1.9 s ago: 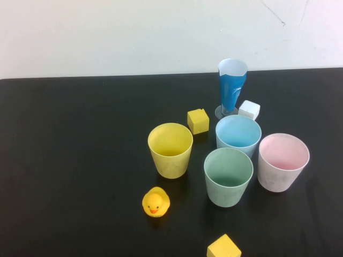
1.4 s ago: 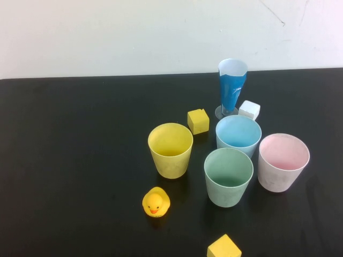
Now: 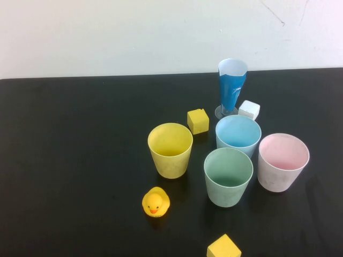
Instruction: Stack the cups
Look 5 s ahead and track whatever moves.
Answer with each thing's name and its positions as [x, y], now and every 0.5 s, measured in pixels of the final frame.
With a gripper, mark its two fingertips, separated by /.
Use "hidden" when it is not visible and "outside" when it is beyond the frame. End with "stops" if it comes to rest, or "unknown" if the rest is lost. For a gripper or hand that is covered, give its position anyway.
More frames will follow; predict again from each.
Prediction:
yellow cup: [170, 150] [170, 150] [170, 150] [170, 150] [170, 150] [170, 150] [175, 128] [213, 124] [235, 143] [231, 160] [229, 169]
left gripper: outside outside outside outside [138, 126]/[112, 121] [166, 134]/[143, 125] [166, 121]/[153, 115] [197, 115]/[190, 110] [218, 132]/[211, 126] [212, 119]/[199, 116] [183, 122]/[164, 119]

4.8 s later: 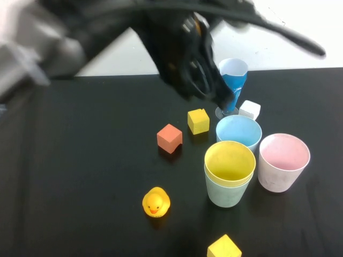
pink cup: [282, 162] [282, 162] [282, 162] [282, 162] [280, 146] [275, 119] [266, 103] [243, 127] [243, 133] [269, 86] [264, 108]
light blue cup: [237, 141] [237, 141] [237, 141] [237, 141] [237, 141] [237, 141] [237, 141] [237, 141] [241, 141] [261, 94] [255, 117]
left gripper: [206, 100]/[186, 100] [147, 155]/[131, 147] outside outside outside outside outside outside outside outside outside
right gripper: outside outside [323, 127]/[340, 138] [301, 148]/[318, 149] [283, 146]/[300, 141] [278, 119]/[295, 115] [270, 101]/[286, 98] [251, 118]/[267, 113] [243, 137]/[257, 135] [262, 89]/[274, 93] [255, 112]/[268, 116]

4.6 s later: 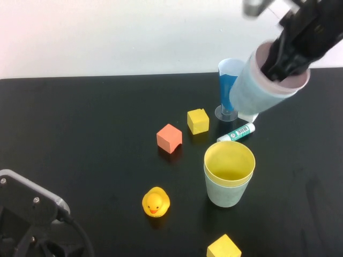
pink cup: [275, 74] [261, 117] [249, 151] [240, 153] [231, 156] stops
light blue cup: [265, 82] [253, 125] [242, 160] [236, 162] [229, 163] stops
right gripper: [267, 77]/[279, 81] [253, 120]/[266, 125] [248, 153]/[262, 158] [285, 143]/[294, 149] [321, 132]/[326, 141] outside outside outside outside outside outside

